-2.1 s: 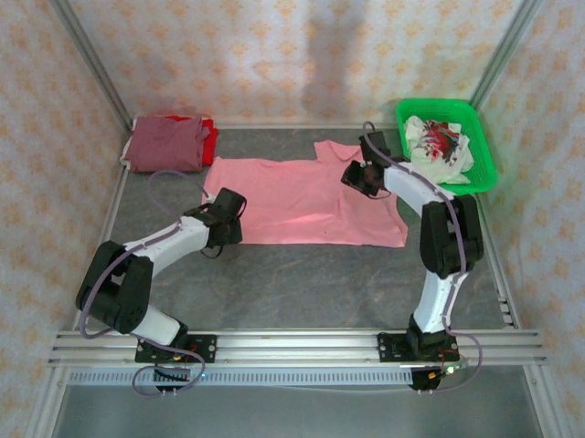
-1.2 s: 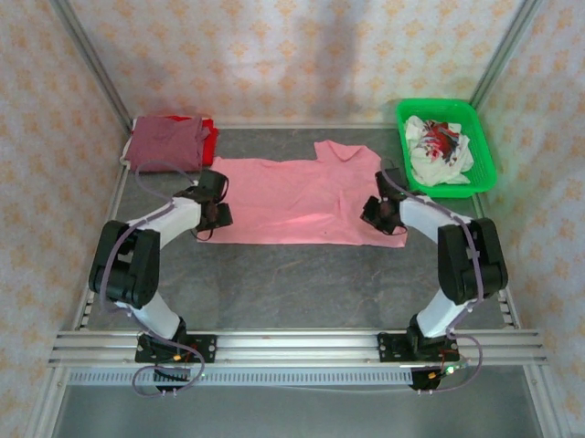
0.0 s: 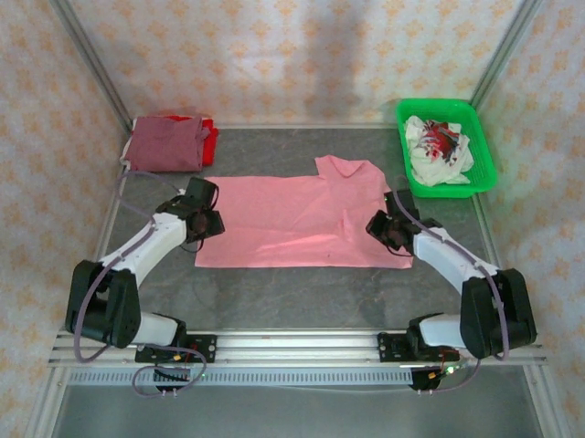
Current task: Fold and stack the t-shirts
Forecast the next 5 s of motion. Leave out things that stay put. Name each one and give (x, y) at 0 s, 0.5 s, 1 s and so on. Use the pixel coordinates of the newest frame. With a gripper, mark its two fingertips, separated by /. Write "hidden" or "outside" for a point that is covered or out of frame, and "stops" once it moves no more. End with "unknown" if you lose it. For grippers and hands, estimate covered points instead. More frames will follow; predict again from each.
robot's left gripper: (198, 231)/(215, 226) (200, 243)/(216, 239) (214, 205)/(229, 201) (219, 221)/(233, 218) (214, 231)/(228, 227) (212, 202)/(228, 198) (207, 189)/(224, 184) (201, 193)/(218, 188) (194, 187)/(212, 181) (192, 188)/(210, 183) (200, 186)/(208, 184)
robot's right gripper: (372, 227)/(377, 231) (370, 232)/(375, 235) (360, 194)/(366, 197) (351, 197)/(357, 200) (354, 205)/(359, 208) (352, 180)/(359, 185) (344, 176)/(352, 184) (339, 174)/(343, 179) (342, 174)/(342, 174) (345, 158)/(345, 158) (347, 155)/(347, 155)

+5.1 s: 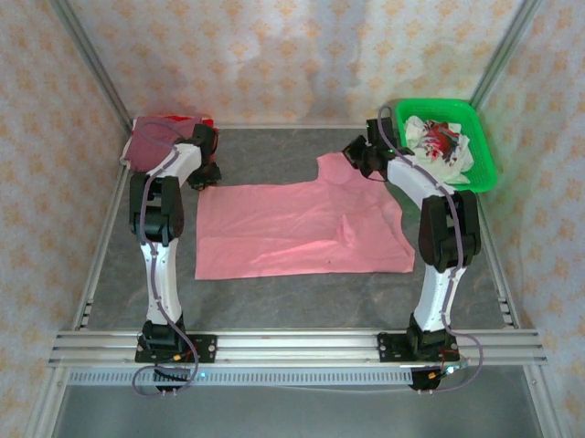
pink t-shirt: (309, 224) (309, 223) (310, 224) (309, 224) (309, 224) (309, 224) (309, 225) (310, 227) (311, 229) (311, 232) (310, 235)
robot's left gripper: (202, 185)/(207, 184) (199, 186)/(199, 186) (193, 188)/(193, 188) (190, 184)/(202, 182) (195, 191)/(208, 189) (203, 188)/(204, 188) (203, 190)/(203, 190) (197, 194)/(197, 194) (193, 202)/(193, 202) (193, 209)/(193, 209) (196, 213)/(196, 213)
robot's right gripper: (347, 155)/(347, 155) (352, 151)/(352, 151) (359, 156)/(359, 156) (361, 160)/(361, 160) (360, 158)/(360, 158) (360, 159)/(360, 159) (361, 159)/(361, 159) (368, 166)/(368, 166) (378, 176)/(378, 176) (382, 190)/(382, 190) (386, 192)/(386, 192)

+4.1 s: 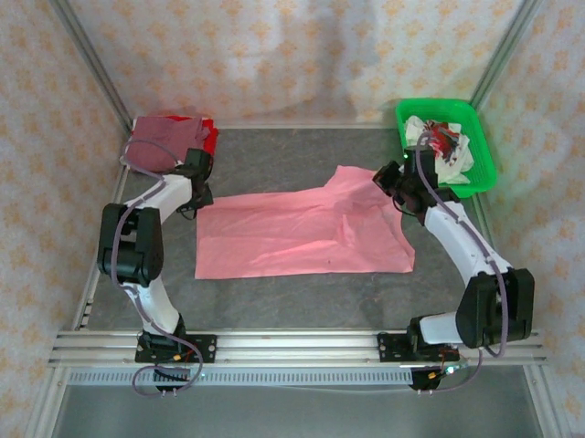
robot's left gripper: (192, 202)/(192, 202) (194, 210)/(194, 210) (196, 213)/(196, 213) (191, 225)/(198, 224) (204, 223)/(216, 222) (224, 218)/(236, 218) (223, 224)/(234, 224) (222, 226)/(234, 226) (220, 228)/(232, 228) stops
robot's right gripper: (379, 176)/(379, 176) (383, 192)/(383, 192) (387, 193)/(387, 193) (388, 205)/(391, 207) (380, 216)/(386, 220) (343, 196)/(355, 199) (340, 204)/(350, 204) (342, 206)/(342, 206) (347, 210)/(347, 210) (339, 202)/(348, 204) (344, 204)/(344, 204)

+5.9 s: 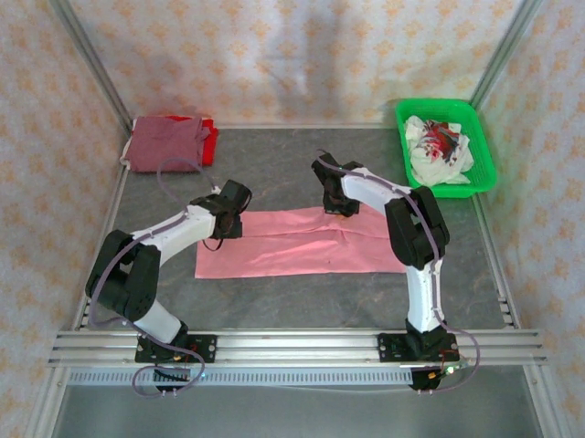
robot's left gripper: (218, 228)/(229, 228) (218, 229)/(230, 229) (221, 229)/(232, 230) (223, 230)/(233, 231) (233, 212)/(244, 212) (255, 223)/(270, 228) (258, 227)/(273, 232) (258, 227)/(273, 233) (256, 227)/(271, 233) (255, 224)/(271, 229) (225, 221)/(241, 220)
robot's right gripper: (341, 210)/(345, 211) (345, 214)/(345, 214) (348, 240)/(349, 240) (350, 241)/(354, 245) (389, 222)/(397, 234) (376, 236)/(385, 246) (375, 236)/(377, 239) (377, 239)/(377, 239) (378, 257)/(378, 257) (385, 258)/(388, 263) (377, 223)/(380, 224)

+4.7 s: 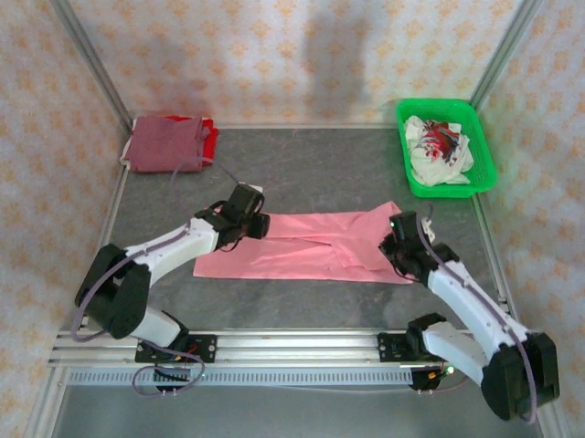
pink t-shirt: (310, 245) (309, 247) (308, 249) (308, 250) (309, 251) (307, 248) (302, 238) (297, 228) (291, 223) (284, 218) (280, 215)
robot's left gripper: (247, 218)/(263, 222) (220, 223)/(235, 221) (207, 237)/(218, 232) (211, 226)/(223, 223) (207, 232)/(218, 228) (203, 238)/(214, 233) (196, 249)/(207, 244) (194, 257)/(203, 251) (215, 226)/(222, 223) (211, 254)/(218, 251) (227, 254)/(235, 250)
robot's right gripper: (388, 246)/(391, 250) (375, 219)/(377, 220) (395, 237)/(396, 237) (373, 211)/(375, 212) (380, 215)/(382, 216) (385, 219)/(387, 220) (341, 173)/(342, 174) (336, 144)/(341, 147) (361, 205)/(365, 207) (345, 190)/(346, 190) (316, 157)/(320, 159)

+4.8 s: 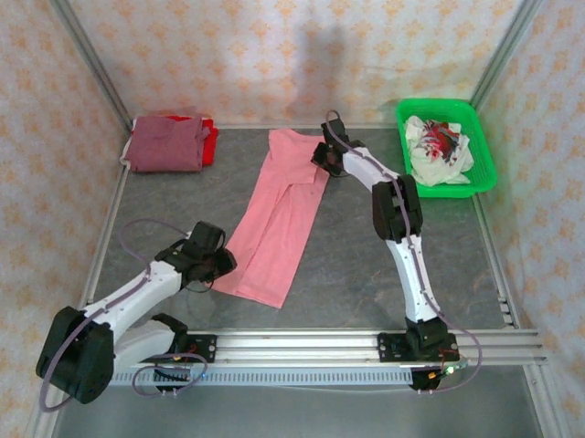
pink t-shirt: (280, 215) (279, 215) (282, 214) (293, 209) (300, 208) (300, 208) (300, 208) (300, 208) (299, 209) (299, 213) (298, 216)
robot's left gripper: (224, 266)/(231, 263) (238, 231)/(244, 229) (241, 233)/(246, 231) (270, 234)/(274, 232) (268, 235)/(273, 233) (247, 257)/(259, 253) (249, 282)/(261, 280) (256, 281)/(264, 280) (261, 281)/(261, 281) (262, 292)/(262, 292) (261, 293)/(261, 293)
robot's right gripper: (319, 161)/(320, 162) (328, 172)/(328, 172) (315, 193)/(315, 193) (321, 175)/(321, 175) (326, 178)/(331, 181) (334, 218)/(343, 223) (330, 218)/(339, 223) (328, 220)/(337, 224) (325, 239)/(333, 244) (326, 281)/(336, 287) (330, 291)/(339, 297)

